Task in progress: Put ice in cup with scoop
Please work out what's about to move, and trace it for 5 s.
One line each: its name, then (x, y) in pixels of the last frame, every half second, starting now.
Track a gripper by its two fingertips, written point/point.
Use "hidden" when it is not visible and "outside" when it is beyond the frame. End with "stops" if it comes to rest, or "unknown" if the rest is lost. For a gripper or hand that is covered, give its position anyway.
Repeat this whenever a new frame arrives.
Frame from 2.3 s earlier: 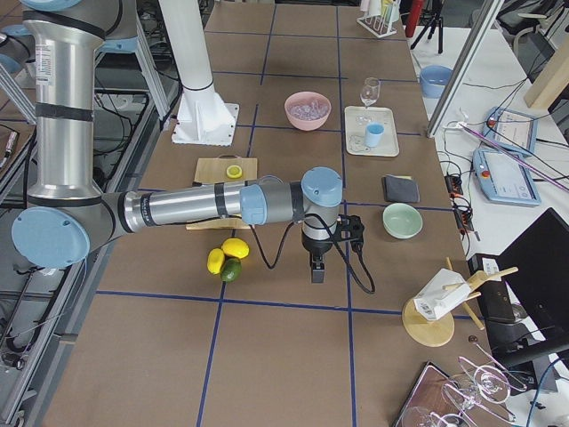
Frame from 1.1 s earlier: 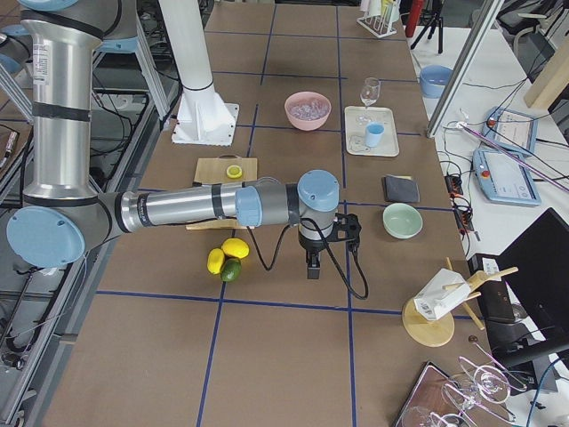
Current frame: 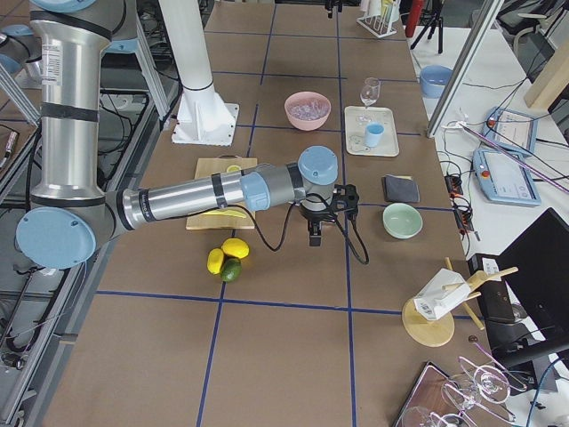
metal scoop: (315, 208) (315, 208) (315, 208) (315, 208) (315, 208) (315, 208) (315, 208) (315, 208) (315, 206) (313, 189) (311, 155)
robot's left gripper: (336, 14)/(328, 20) (333, 38)/(319, 41) (320, 67)/(302, 66) (310, 94)/(292, 93) (311, 101)/(293, 101) (313, 100)/(295, 100) (314, 99)/(296, 99) stops
robot's right gripper: (313, 214)/(314, 242) (310, 198)/(310, 224) (306, 185)/(304, 210) (298, 174)/(295, 197) (289, 173)/(286, 193) (282, 183)/(277, 200) (284, 191)/(278, 208) (288, 194)/(283, 209) (287, 202)/(285, 205) (286, 183)/(285, 188) (282, 156)/(283, 160)

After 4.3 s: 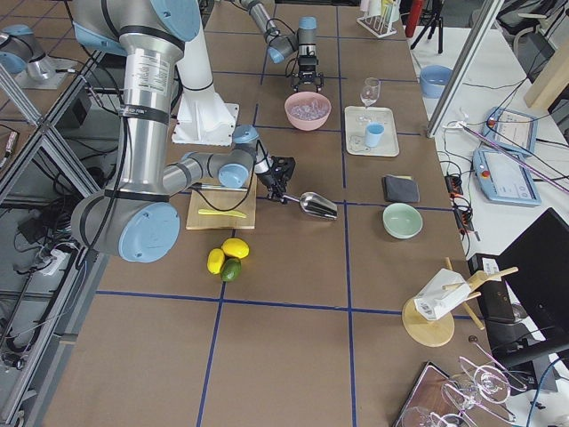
metal scoop: (315, 205) (312, 171) (309, 138) (311, 112) (307, 105) (304, 101) stops
robot's right gripper: (286, 195)/(285, 199) (285, 168)/(285, 172) (283, 145)/(285, 148) (290, 120)/(293, 122) (286, 104)/(290, 106) (286, 102)/(290, 104) (290, 98)/(295, 99) (295, 97)/(300, 98) (294, 98)/(298, 99) stops

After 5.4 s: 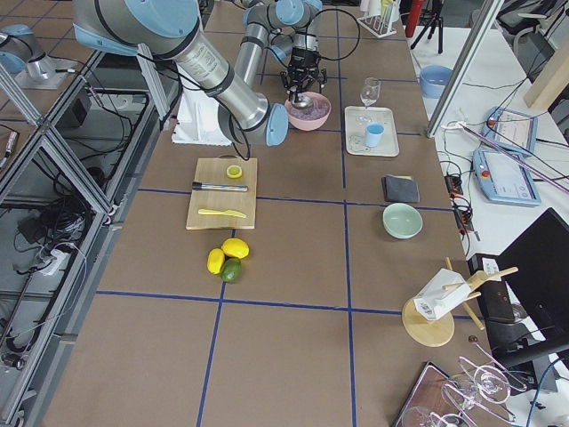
metal scoop: (301, 102) (302, 105) (302, 108) (303, 112) (304, 114) (304, 114) (305, 112) (307, 107) (309, 105) (312, 103) (315, 101)
robot's right gripper: (290, 105)/(294, 106) (291, 110)/(295, 111) (290, 118)/(294, 120) (288, 126)/(292, 128) (286, 130)/(290, 132) (284, 131)/(288, 133) (283, 133)/(286, 135) (285, 126)/(288, 129) (286, 121)/(290, 124) (288, 119)/(291, 122) (289, 116)/(292, 119)

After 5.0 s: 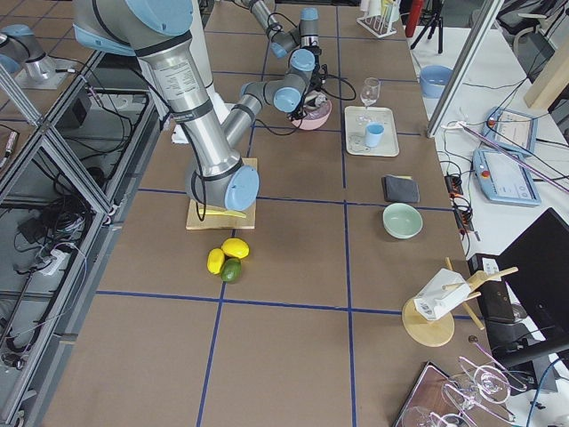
metal scoop: (314, 101) (329, 98) (345, 107) (357, 117) (362, 122) (358, 120) (356, 120) (353, 132) (350, 151) (347, 170) (331, 189)
robot's left gripper: (320, 91)/(301, 92) (321, 89)/(303, 90) (324, 86)/(306, 87) (325, 85)/(306, 87) (325, 86)/(306, 88) (324, 86)/(306, 88) (324, 86)/(306, 88) (325, 85)/(306, 87) (329, 77)/(311, 80) (338, 64)/(321, 69) (340, 53)/(323, 56)
robot's right gripper: (289, 117)/(292, 120) (298, 111)/(301, 114) (321, 122)/(323, 126) (332, 132)/(334, 136) (334, 128)/(336, 131) (331, 127)/(334, 130) (333, 121)/(336, 124) (330, 124)/(333, 127) (321, 146)/(323, 149) (313, 176)/(313, 180) (293, 195)/(293, 199)

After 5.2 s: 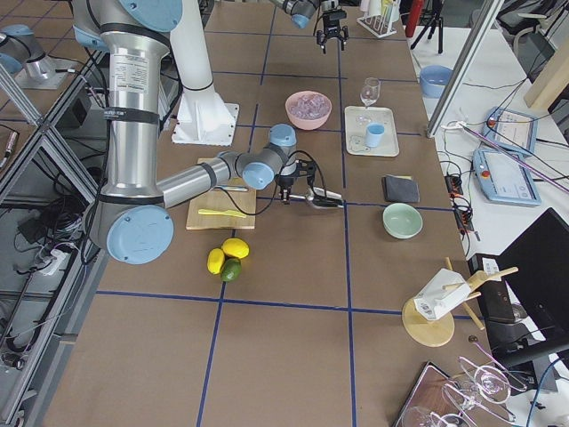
metal scoop: (321, 198) (318, 204) (316, 206) stops
robot's left gripper: (340, 53)/(323, 56) (341, 51)/(324, 54) (341, 50)/(324, 54) (341, 50)/(324, 53) (341, 49)/(325, 53) (341, 43)/(326, 47) (333, 24)/(321, 30) (323, 5)/(315, 13) outside outside outside
robot's right gripper: (287, 199)/(287, 203) (283, 205)/(282, 209) (283, 207)/(282, 211) (282, 207)/(281, 211) (283, 201)/(282, 212) (288, 189)/(285, 208) (303, 196)/(300, 219) (314, 241)/(315, 268) (320, 264)/(323, 293) (320, 263)/(323, 291) (321, 257)/(324, 286)

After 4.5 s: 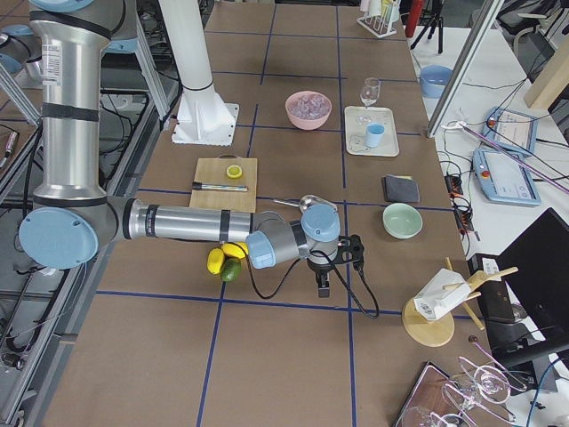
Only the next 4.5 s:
robot's right gripper: (320, 262)/(323, 291) (321, 257)/(324, 285) (320, 253)/(325, 282) (325, 251)/(332, 280) stops

